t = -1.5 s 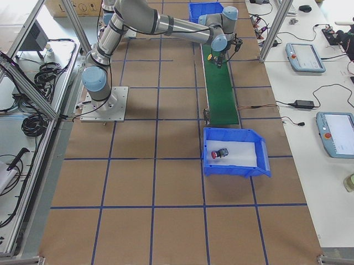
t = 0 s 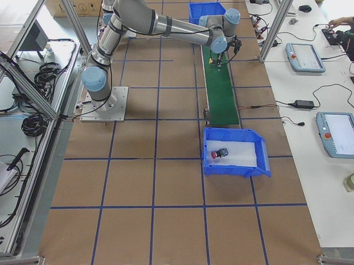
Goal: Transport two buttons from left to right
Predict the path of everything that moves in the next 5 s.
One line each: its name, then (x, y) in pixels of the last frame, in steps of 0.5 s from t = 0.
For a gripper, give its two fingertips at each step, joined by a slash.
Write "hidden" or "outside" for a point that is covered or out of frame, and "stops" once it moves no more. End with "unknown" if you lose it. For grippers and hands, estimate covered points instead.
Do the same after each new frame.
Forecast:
yellow push button: (215, 61) (217, 84) (218, 106) (226, 127) (234, 141) (240, 147) (245, 152) (246, 155) stops
robot's right gripper: (218, 61)/(217, 65) (220, 71)/(220, 75) (221, 102)/(222, 107) (226, 127)/(228, 133) (238, 139)/(240, 145) (244, 144)/(247, 150) (247, 149)/(250, 155) (247, 152)/(250, 158) (248, 150)/(251, 157) (251, 143)/(257, 154) (255, 113)/(263, 128)

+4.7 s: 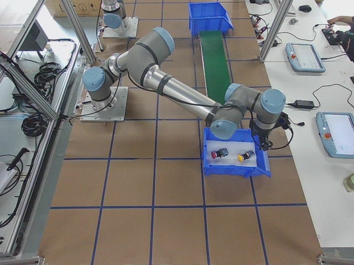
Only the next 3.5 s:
robot's right gripper: (254, 135)/(261, 148) (255, 96)/(262, 111) (249, 56)/(253, 69) (227, 33)/(228, 45) (208, 27)/(210, 38) (200, 29)/(201, 40) (197, 29)/(198, 41) (196, 31)/(197, 42)

